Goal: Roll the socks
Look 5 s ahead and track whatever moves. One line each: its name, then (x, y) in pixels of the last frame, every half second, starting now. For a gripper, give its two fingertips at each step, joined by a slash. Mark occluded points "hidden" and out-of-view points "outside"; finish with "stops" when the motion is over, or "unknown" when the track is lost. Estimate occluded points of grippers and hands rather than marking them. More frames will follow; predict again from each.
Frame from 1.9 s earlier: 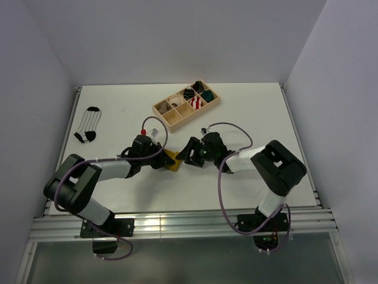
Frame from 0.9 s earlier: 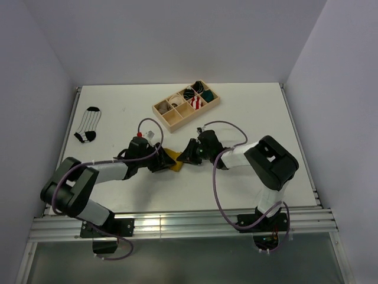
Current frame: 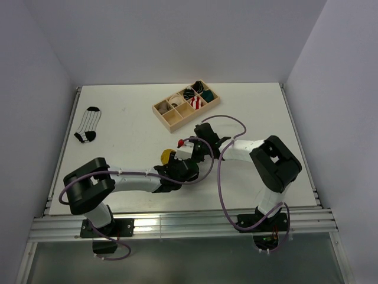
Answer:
yellow sock: (172, 159) (172, 158) (174, 159) (177, 160) (178, 160) (180, 162) hidden hidden hidden (174, 163) (175, 163)
robot's left gripper: (176, 164)/(185, 166) (181, 165)/(181, 165) (177, 165)/(177, 165) (178, 164)/(178, 164) (178, 164)/(180, 163) (171, 158)/(183, 158) (175, 163)/(187, 166) (180, 165)/(190, 167) (183, 166)/(183, 166) (176, 164)/(177, 164) (177, 164)/(177, 164)

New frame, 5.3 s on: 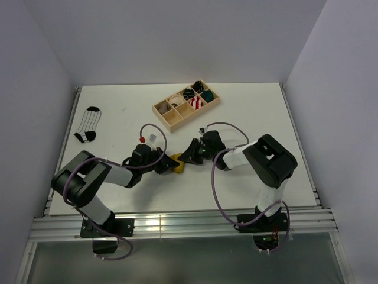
robot's left gripper: (178, 165)/(178, 164) (173, 167)/(184, 165) (176, 165)/(187, 166) (178, 166)/(181, 166) (175, 165)/(178, 165) (178, 165)/(180, 164) (179, 166)/(181, 164) (181, 165)/(182, 164) (176, 166)/(182, 161) (168, 169)/(179, 165) (172, 167)/(185, 165)
robot's right gripper: (179, 159)/(180, 160) (180, 157)/(181, 158) (180, 158)/(182, 158) (180, 158)/(182, 159) (181, 156)/(187, 158) (178, 151)/(186, 154) (178, 155)/(186, 159) (176, 154)/(183, 156) (178, 156)/(182, 157) stops

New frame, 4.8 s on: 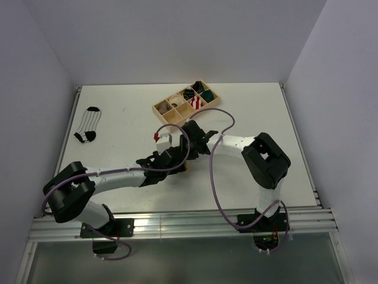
yellow sock: (182, 162) hidden hidden (189, 121) (186, 107) (186, 107) (187, 111) (188, 113) (188, 116) (188, 120) (190, 120)
wooden divided box: (187, 106) (187, 106) (187, 106) (187, 106) (187, 106) (187, 106) (186, 108) (186, 110) (186, 112) (187, 115) (189, 115)
robot's left gripper: (171, 165)/(184, 163) (173, 165)/(185, 163) (165, 160)/(180, 156) (132, 141)/(148, 131) (103, 140)/(119, 128) (100, 141)/(116, 130) (99, 142)/(115, 130) stops
robot's right gripper: (179, 159)/(183, 159) (178, 159)/(182, 160) (183, 154)/(187, 154) (187, 117)/(191, 118) (185, 96)/(189, 97) (185, 105)/(189, 106) (186, 108)/(190, 109) (186, 111)/(190, 111) (186, 114)/(190, 115) (186, 122)/(190, 122) (183, 119)/(194, 121)

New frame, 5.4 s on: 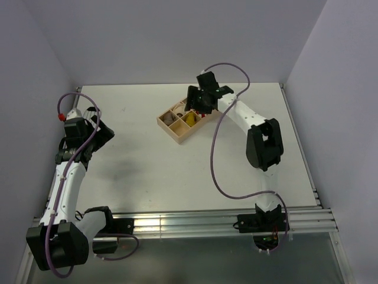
white sock with black stripes: (89, 125) (89, 125) (89, 125) (113, 142) (135, 153) (151, 158) (171, 161) (174, 162) (174, 163) (168, 172) (166, 175)
robot's left gripper: (97, 144)/(112, 132) (90, 139)/(102, 125) (85, 136)/(95, 123) (104, 152)/(112, 137) (139, 152)/(150, 143) (140, 166)/(145, 163) (172, 172)/(179, 169) (175, 152)/(182, 152) (167, 152)/(169, 152) (155, 168)/(161, 165) (157, 165)/(162, 164)
robot's right gripper: (186, 110)/(199, 112) (197, 125)/(210, 126) (199, 145)/(209, 144) (199, 146)/(209, 145) (202, 149)/(211, 147) (202, 153)/(212, 152) (203, 155)/(212, 153) (207, 159)/(216, 158) (205, 163)/(214, 162) (190, 172)/(200, 172) (185, 178)/(194, 179)

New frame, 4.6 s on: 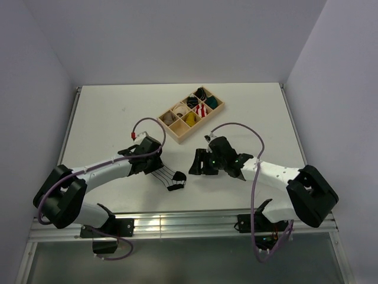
white sock with black stripes: (166, 175) (166, 174) (167, 172) (168, 169) (169, 166) stops
robot's left gripper: (154, 168)/(162, 165) (158, 165)/(162, 163) (159, 163)/(162, 162) (156, 166)/(160, 163) (156, 163)/(162, 160) (162, 163)/(167, 161) (165, 164)/(170, 163) (167, 165)/(172, 164) stops
robot's right gripper: (189, 172)/(199, 172) (185, 180)/(194, 181) (181, 182)/(186, 184) (190, 167)/(190, 167) (188, 158)/(194, 159) (188, 164)/(194, 166) (190, 164)/(190, 164) (188, 162)/(188, 162) (184, 164)/(184, 164) (178, 166)/(183, 167) (179, 164)/(183, 165)

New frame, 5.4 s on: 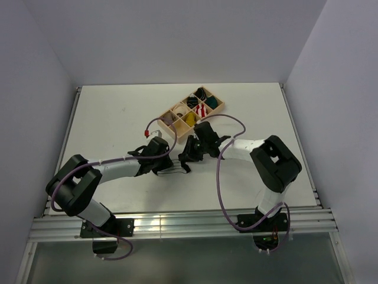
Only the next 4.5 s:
robot's left gripper: (169, 165)/(172, 164) (167, 164)/(170, 163) (161, 161)/(166, 160) (170, 163)/(174, 162) (174, 161)/(176, 160) stops
robot's right gripper: (180, 159)/(183, 160) (180, 157)/(180, 157) (174, 157)/(178, 159) (171, 156)/(178, 159) (171, 155)/(178, 160) (174, 154)/(181, 157) (188, 153)/(192, 155) (195, 151)/(195, 151) (192, 157)/(192, 157) (185, 160)/(186, 160)

